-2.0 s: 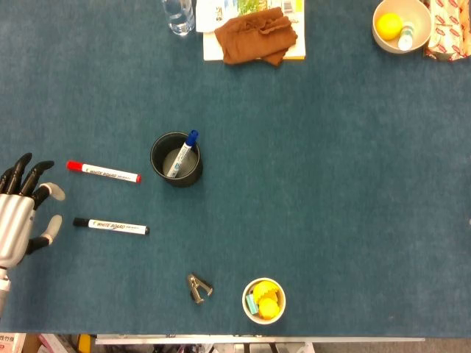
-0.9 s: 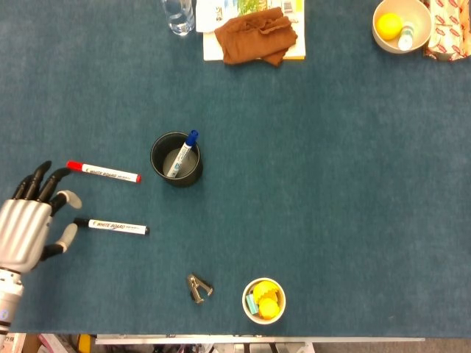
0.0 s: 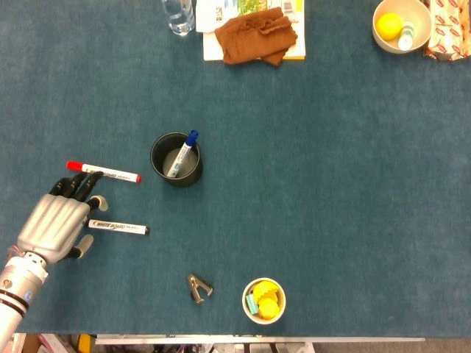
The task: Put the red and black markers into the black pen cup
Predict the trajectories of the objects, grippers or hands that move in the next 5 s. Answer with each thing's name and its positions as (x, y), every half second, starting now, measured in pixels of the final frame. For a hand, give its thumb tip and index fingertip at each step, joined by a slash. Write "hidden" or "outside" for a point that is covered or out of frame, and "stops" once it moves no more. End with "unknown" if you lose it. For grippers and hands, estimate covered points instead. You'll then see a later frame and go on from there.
five-fingered robot hand: (91, 236)/(105, 210) (103, 239)/(116, 213) (110, 237)/(122, 216) (116, 238)/(126, 218) (112, 238)/(122, 219) (108, 238)/(117, 219) (110, 237)/(119, 220) (117, 237)/(125, 220) (119, 236)/(125, 222) stops

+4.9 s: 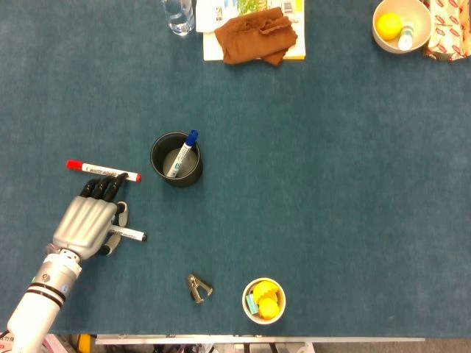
black whiteboard marker: (110, 229) (113, 225) (112, 209) (119, 176) (135, 167) (150, 159) (164, 151) (181, 150) (195, 151) (199, 154) (187, 150)
five-fingered robot hand: (118, 234)/(122, 225) (121, 231)/(126, 222) (120, 215)/(123, 205) (126, 182)/(127, 172) (144, 172)/(145, 161) (159, 164)/(158, 152) (171, 154)/(171, 143) (189, 152)/(188, 141) (201, 153)/(201, 141) (205, 156)/(204, 144) (204, 158)/(200, 128)

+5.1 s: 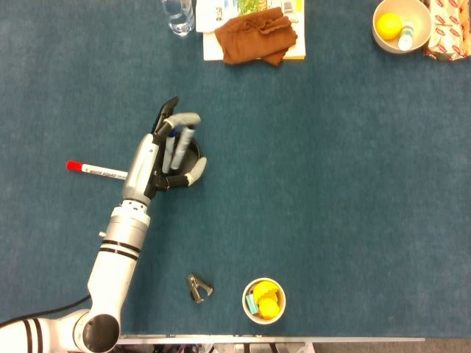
five-fingered robot hand: (204, 159)/(199, 119) (194, 166)/(188, 123) (149, 160)/(147, 130) (120, 185)/(123, 159) (118, 204)/(127, 176) (125, 199)/(134, 171) (128, 197)/(136, 171) (127, 194)/(135, 171) (125, 190)/(133, 172) (124, 186)/(131, 173) (122, 185)/(130, 174)

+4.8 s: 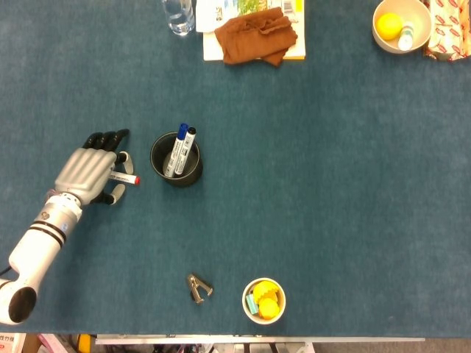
black whiteboard marker: (185, 152) (185, 152) (185, 152) (185, 152) (188, 150) (197, 151) (188, 152) stops
red whiteboard marker: (103, 173) (102, 176) (103, 174) (113, 168) (127, 155) (133, 141) (126, 131) (134, 124) (140, 119) (146, 120) (157, 136)
blue whiteboard marker: (176, 151) (176, 151) (176, 151) (176, 151) (180, 147) (191, 146) (180, 147) stops
black pen cup: (177, 159) (177, 159) (177, 159) (177, 159) (180, 157) (186, 154) (178, 155) stops
five-fingered robot hand: (123, 185)/(131, 174) (121, 185)/(127, 176) (121, 184)/(127, 176) (131, 178)/(136, 168) (144, 163)/(148, 154) (150, 149)/(154, 139) (143, 139)/(147, 130) (151, 133)/(154, 123) (156, 129)/(160, 118) (162, 129)/(165, 118) (173, 141)/(176, 130)

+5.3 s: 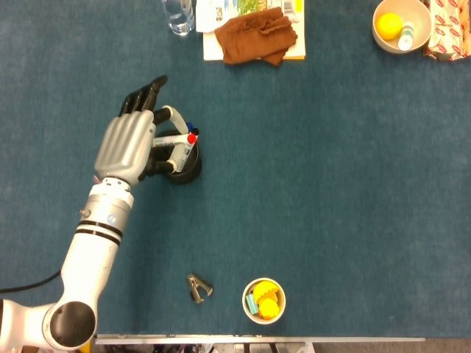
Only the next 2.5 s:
red whiteboard marker: (166, 140) (183, 152) (178, 158) (186, 158) stops
five-fingered robot hand: (182, 145)/(185, 133) (196, 154)/(199, 142) (188, 158)/(190, 146) (188, 171)/(177, 101) (155, 182)/(158, 123) (109, 205)/(130, 157)

